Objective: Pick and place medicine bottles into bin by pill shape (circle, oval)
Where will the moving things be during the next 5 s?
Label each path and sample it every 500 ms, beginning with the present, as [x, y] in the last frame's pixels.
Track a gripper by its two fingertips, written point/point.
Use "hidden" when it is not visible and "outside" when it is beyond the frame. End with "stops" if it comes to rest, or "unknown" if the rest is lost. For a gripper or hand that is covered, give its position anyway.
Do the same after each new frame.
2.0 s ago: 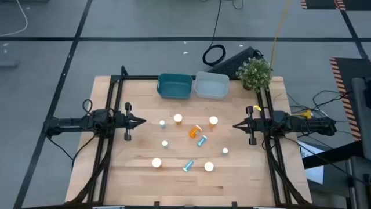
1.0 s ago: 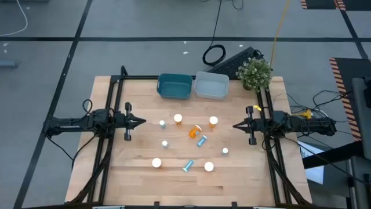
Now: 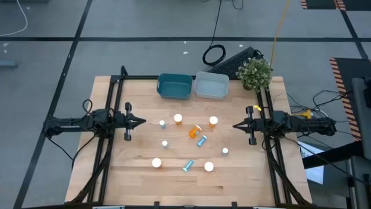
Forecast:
robot's left gripper: [146, 121]/[146, 122] [146, 121]/[146, 122] [146, 121]/[146, 122] [146, 121]/[146, 122] [146, 121]/[146, 122] [144, 119]/[144, 119] [136, 109]/[136, 110] [136, 103]/[136, 104] [141, 104]/[141, 105] [142, 104]/[141, 104] [148, 103]/[148, 104]
robot's right gripper: [233, 128]/[233, 128] [233, 128]/[233, 128] [233, 128]/[233, 128] [233, 128]/[233, 128] [233, 128]/[233, 128] [233, 128]/[233, 128] [233, 128]/[233, 127] [233, 128]/[233, 128] [234, 122]/[234, 122] [248, 107]/[248, 107] [238, 100]/[238, 100]

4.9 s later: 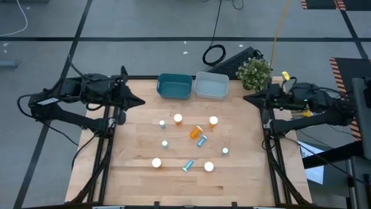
robot's left gripper: [146, 102]/[146, 103] [157, 111]/[157, 112] [167, 114]/[168, 121] [176, 110]/[177, 120] [178, 110]/[178, 120] [178, 111]/[178, 123] [179, 110]/[179, 123] [178, 110]/[178, 123] [178, 112]/[178, 122] [177, 113]/[177, 121] [176, 111]/[176, 118]
robot's right gripper: [242, 98]/[242, 98] [227, 110]/[227, 110] [224, 115]/[224, 115] stops

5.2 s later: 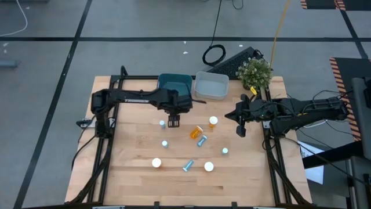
orange pill bottle with white cap: hidden [174, 96] [170, 78] [169, 70] [169, 75] hidden hidden hidden hidden hidden [166, 82]
robot's left gripper: [176, 107]/[176, 115] [170, 90]/[172, 99] [166, 74]/[168, 82] [164, 64]/[167, 72] [166, 72]/[168, 79] [165, 77]/[167, 84] [164, 76]/[167, 83] [165, 74]/[169, 82] [168, 69]/[173, 78] [179, 84]/[182, 94] [183, 96]/[185, 107]
robot's right gripper: [225, 116]/[225, 116] [225, 116]/[225, 116] [224, 115]/[224, 115] [224, 115]/[224, 115] [224, 115]/[224, 115] [224, 115]/[224, 115] [224, 115]/[224, 115] [224, 115]/[224, 115] [223, 115]/[223, 115] [220, 119]/[220, 119] [222, 124]/[222, 124]

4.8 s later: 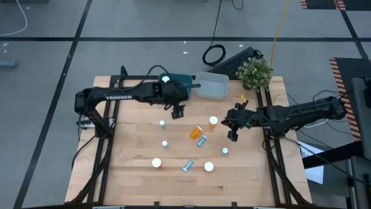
robot's left gripper: [183, 94]/[185, 105] [184, 97]/[185, 108] [187, 98]/[188, 109] [191, 97]/[192, 108] [191, 97]/[192, 108] [191, 97]/[192, 108] [191, 98]/[192, 109] [191, 99]/[192, 110] [198, 111]/[197, 122] [203, 112]/[202, 127] [207, 112]/[206, 126]
robot's right gripper: [221, 123]/[221, 123] [222, 128]/[223, 126] [221, 129]/[223, 122] [219, 128]/[221, 119] [213, 130]/[215, 122] [210, 130]/[212, 122] [210, 129]/[211, 123] [209, 127]/[210, 121] [207, 125]/[209, 119] stops

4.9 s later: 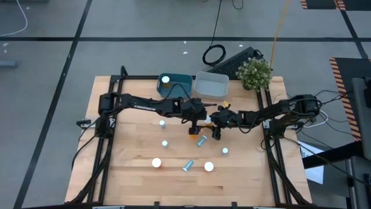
orange pill bottle with white cap: [208, 121] [208, 121] [208, 121] [208, 121] [207, 121] [204, 119] [191, 98] [178, 75] [177, 76] hidden hidden
robot's left gripper: [206, 112]/[205, 127] [209, 113]/[208, 127] [209, 115]/[208, 125] [209, 115]/[208, 125] [209, 116]/[208, 124] [206, 113]/[205, 122] [194, 93]/[194, 102] [176, 68]/[179, 76] [174, 73]/[179, 79] [175, 75]/[180, 80] [176, 76]/[180, 82]
robot's right gripper: [205, 126]/[207, 120] [205, 126]/[206, 120] [205, 126]/[206, 120] [205, 126]/[206, 120] [205, 126]/[206, 120] [207, 128]/[209, 117] [215, 126]/[217, 115] stops

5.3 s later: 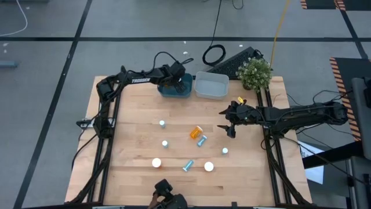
orange pill bottle with white cap: [196, 132] [196, 132] [196, 132] [196, 132] [196, 132] hidden hidden hidden hidden [206, 107] [221, 111]
robot's left gripper: [175, 76]/[180, 82] [173, 75]/[180, 83] [176, 78]/[182, 87] [185, 111]/[188, 121] [191, 121]/[195, 134] [192, 124]/[197, 137] [192, 126]/[196, 136] [193, 126]/[195, 133] [195, 118]/[196, 125] [205, 103]/[208, 110] [223, 111]/[224, 119]

